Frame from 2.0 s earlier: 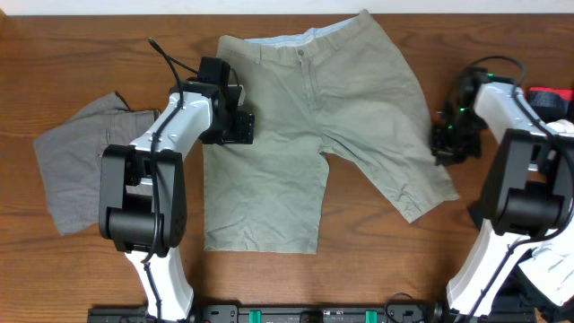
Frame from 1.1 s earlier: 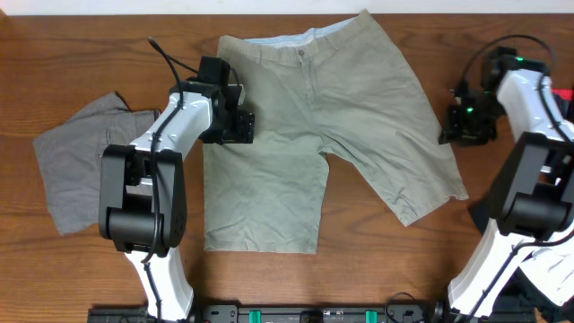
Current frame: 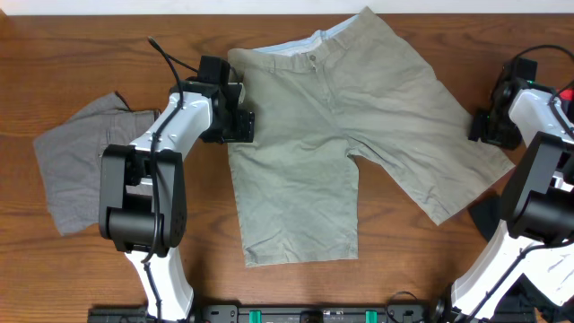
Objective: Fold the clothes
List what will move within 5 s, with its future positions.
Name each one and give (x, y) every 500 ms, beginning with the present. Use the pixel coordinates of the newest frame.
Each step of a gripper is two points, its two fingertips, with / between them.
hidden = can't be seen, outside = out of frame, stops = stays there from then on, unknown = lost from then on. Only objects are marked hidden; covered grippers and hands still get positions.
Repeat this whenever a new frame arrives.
khaki shorts: (345, 135) (345, 135) (341, 135) (320, 139) (299, 144) (306, 140) (314, 137) (317, 135) (309, 139) (298, 144) (307, 141)
robot's left gripper: (228, 132)/(254, 133) (235, 93)/(243, 95) (232, 80)/(240, 83) (235, 102)/(237, 102) (179, 132)/(180, 131) (166, 138)/(176, 136) (183, 132)/(205, 128) (199, 108)/(216, 109) (189, 140)/(190, 140) (168, 157)/(180, 155) (160, 149)/(188, 142)
robot's right gripper: (477, 138)/(499, 143) (484, 95)/(498, 102) (368, 129)/(377, 128) (377, 129)/(386, 129) (384, 119)/(392, 120) (412, 123)/(415, 124) (438, 82)/(441, 84) (432, 54)/(450, 61) (400, 110)/(420, 114) (405, 131)/(415, 133) (423, 110)/(426, 111)

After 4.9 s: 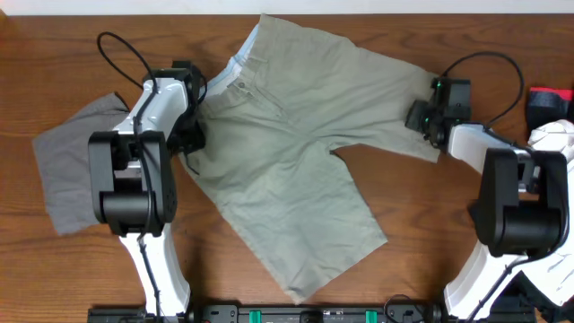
khaki shorts: (301, 142) (329, 138) (345, 137) (343, 137) (341, 138) (348, 133) (345, 136) (340, 145) (337, 151) stops
robot's left gripper: (163, 155)/(187, 149) (167, 125)/(198, 115) (186, 118)/(215, 117) (213, 128)/(214, 128) (206, 136)/(207, 136) (210, 148)/(211, 148) (208, 145)/(212, 144) (204, 140)/(205, 140) (186, 165)/(204, 162) (195, 158)/(213, 156) (175, 184)/(197, 178)
robot's right gripper: (417, 115)/(420, 116) (460, 94)/(470, 100) (449, 66)/(470, 78) (409, 109)/(436, 118) (392, 191)/(395, 192) (432, 163)/(432, 163) (441, 138)/(460, 147) (440, 122)/(462, 132) (439, 122)/(462, 132) (416, 153)/(442, 164) (409, 164)/(438, 174)

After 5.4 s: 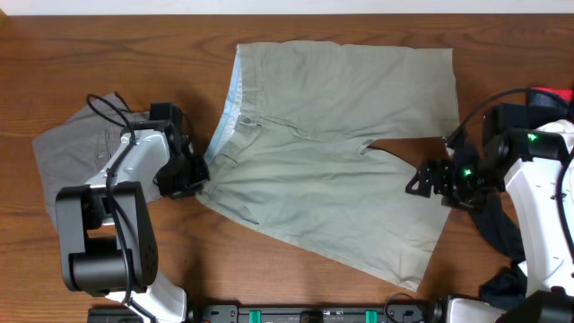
khaki shorts: (335, 153) (335, 153) (335, 153) (335, 144) (339, 143) (339, 143) (339, 143) (339, 143) (333, 139) (322, 134) (324, 145)
robot's left gripper: (198, 189)/(200, 189) (199, 190)/(200, 190) (199, 189)/(200, 189) (201, 189)/(202, 189) (207, 186)/(208, 185) (207, 186)/(208, 185) (207, 185)/(208, 184) (207, 184)/(208, 183) (205, 184)/(206, 183) (190, 184)/(191, 184) (183, 184)/(184, 184)
robot's right gripper: (408, 189)/(440, 201) (398, 229)/(430, 248) (423, 200)/(423, 200) (421, 167)/(421, 167) (414, 165)/(426, 177) (416, 215)/(435, 232) (410, 247)/(430, 266) (416, 253)/(421, 258) (421, 231)/(421, 231) (471, 196)/(471, 196) (490, 152)/(490, 152)

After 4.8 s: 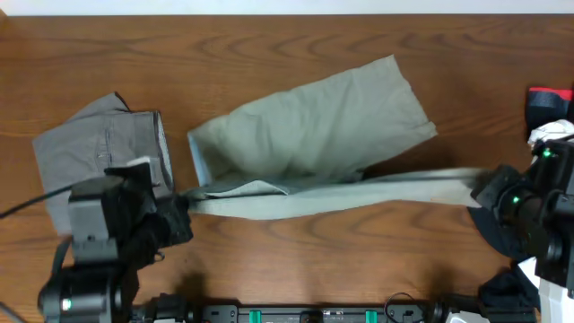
khaki shorts: (323, 145) (325, 145) (312, 139) (306, 137) (334, 131) (330, 170) (320, 151) (358, 50) (343, 67) (318, 106) (326, 101)
robot's left gripper: (183, 200)/(184, 200) (185, 128)/(186, 128) (187, 117)/(188, 117) (178, 124)/(179, 124) (174, 150)/(175, 150) (136, 175)/(137, 175) (151, 68)/(152, 69) outside (190, 37)/(191, 37) (195, 125)/(196, 125) (197, 145)/(198, 145)
robot's right gripper: (489, 180)/(489, 180) (463, 107)/(463, 107) (423, 81)/(423, 81) (422, 93)/(422, 93) (479, 100)/(479, 100) (544, 150)/(544, 150) (549, 91)/(549, 91) outside (495, 61)/(495, 61) (465, 112)/(465, 112) (472, 87)/(472, 87)

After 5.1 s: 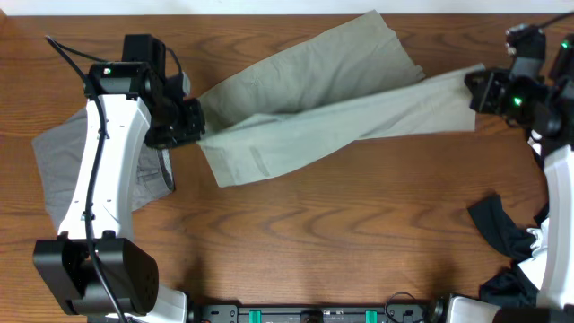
khaki shorts: (327, 100) (316, 98) (308, 96) (306, 95) (298, 94) (295, 93) (295, 93) (295, 98) (297, 117) (299, 128) (300, 132)
robot's left gripper: (196, 134)/(197, 134) (187, 109)/(188, 109) (183, 94)/(184, 94) (182, 88)/(183, 88) (173, 89)/(174, 88) (151, 97)/(182, 81) (189, 110)/(198, 108) (210, 128)/(213, 128) (207, 130)/(212, 129) (198, 124)/(211, 123) (198, 124)/(213, 123)
robot's right gripper: (467, 75)/(467, 75) (428, 42)/(428, 42) (405, 51)/(406, 51) (401, 53)/(402, 53) (402, 41)/(404, 41) (407, 44)/(410, 44) (373, 96)/(379, 97) (379, 120)/(379, 120) (373, 175)/(373, 175) (409, 116)/(431, 122) (400, 111)/(420, 116)

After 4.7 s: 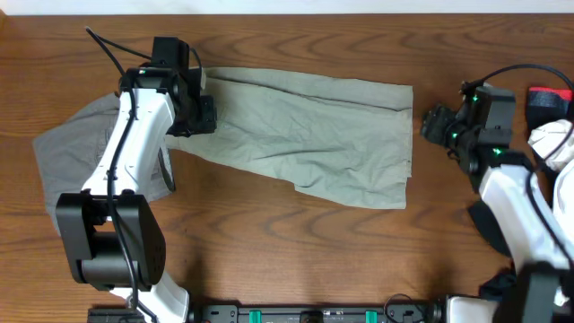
robot's left gripper: (198, 124)/(212, 123) (199, 124)/(213, 123) (199, 124)/(214, 123) (199, 124)/(214, 123) (198, 123)/(215, 122) (196, 123)/(217, 121) (194, 120)/(219, 118) (194, 117)/(220, 114) stops
robot's right gripper: (423, 112)/(446, 121) (397, 113)/(414, 117) (399, 111)/(411, 115) (401, 106)/(401, 106) (413, 73)/(413, 73) (410, 86)/(411, 86) (408, 106)/(423, 112) (394, 117)/(411, 120) (397, 120)/(402, 122) (408, 118)/(426, 124) (404, 159)/(417, 162)

